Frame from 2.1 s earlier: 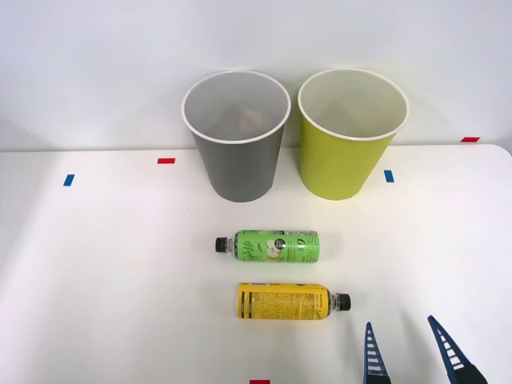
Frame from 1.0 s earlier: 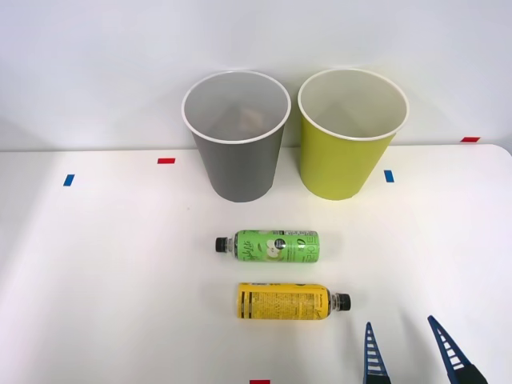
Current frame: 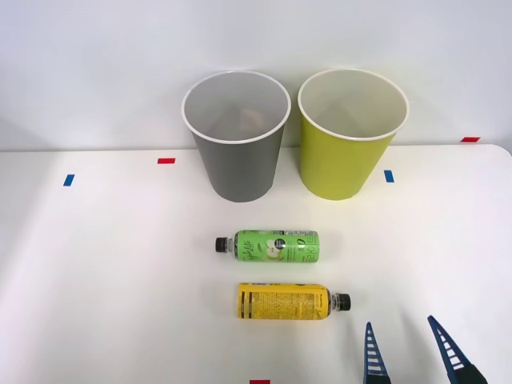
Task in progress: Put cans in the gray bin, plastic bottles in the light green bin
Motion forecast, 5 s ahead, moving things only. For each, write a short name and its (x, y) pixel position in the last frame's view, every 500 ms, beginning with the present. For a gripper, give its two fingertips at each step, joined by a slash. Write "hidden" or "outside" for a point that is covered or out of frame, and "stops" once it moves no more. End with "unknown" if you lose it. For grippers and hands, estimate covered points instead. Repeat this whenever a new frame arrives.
robot's right gripper: (372, 326)/(429, 320) (372, 326)/(428, 320) (372, 326)/(428, 320) (372, 326)/(428, 321) (357, 324)/(412, 309) (349, 338)/(385, 306) (338, 334)/(363, 294) (320, 326)/(336, 283) (315, 317)/(325, 279) (303, 326)/(311, 285) (279, 337)/(288, 278)

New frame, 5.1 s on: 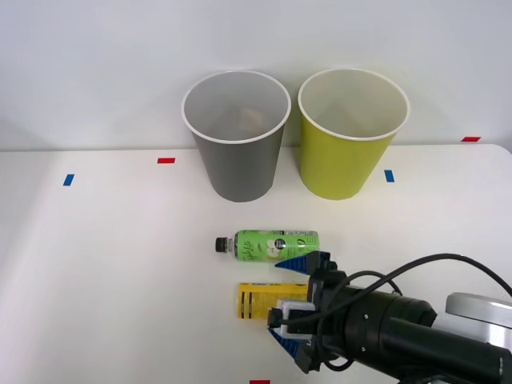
yellow plastic bottle: (291, 302) (291, 302) (291, 302) (291, 302) (291, 302) (291, 302) (292, 300) (294, 297) (290, 287) (276, 263) (264, 221)
robot's right gripper: (273, 330)/(281, 272) (287, 326)/(284, 270) (282, 350)/(278, 291) (272, 346)/(269, 287) (261, 339)/(259, 282) (260, 326)/(258, 272) (256, 317)/(255, 266) (259, 303)/(258, 277) (258, 293)/(258, 286) (237, 257)/(240, 251) (234, 205)/(238, 199)

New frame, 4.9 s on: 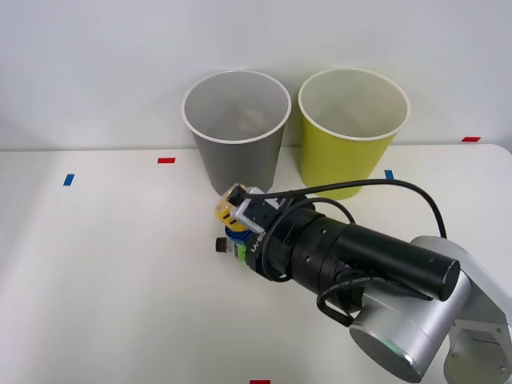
yellow plastic bottle: (264, 234) (263, 186) (267, 128) (285, 65) (322, 23) (353, 10) (354, 10) (349, 74) (344, 137) (338, 139) (338, 139)
robot's right gripper: (234, 218)/(238, 212) (237, 162)/(242, 157) (245, 98)/(252, 93) (267, 22)/(274, 20) outside outside outside outside (326, 61)/(375, 44) (350, 155)/(399, 138) (371, 249)/(420, 238)

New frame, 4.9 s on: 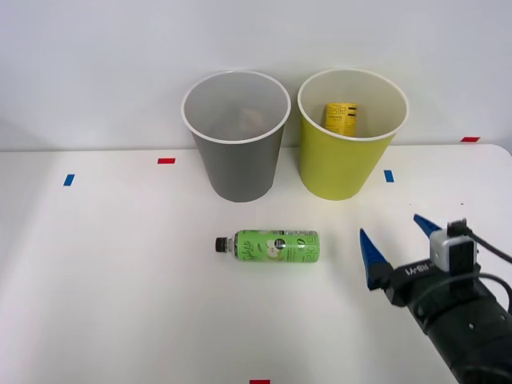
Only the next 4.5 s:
robot's right gripper: (365, 230)/(414, 218) (381, 266)/(431, 255) (397, 282)/(448, 270) (381, 272)/(431, 257) (367, 304)/(414, 283) (359, 332)/(408, 311) (373, 355)/(427, 345) (389, 358)/(446, 356) stops

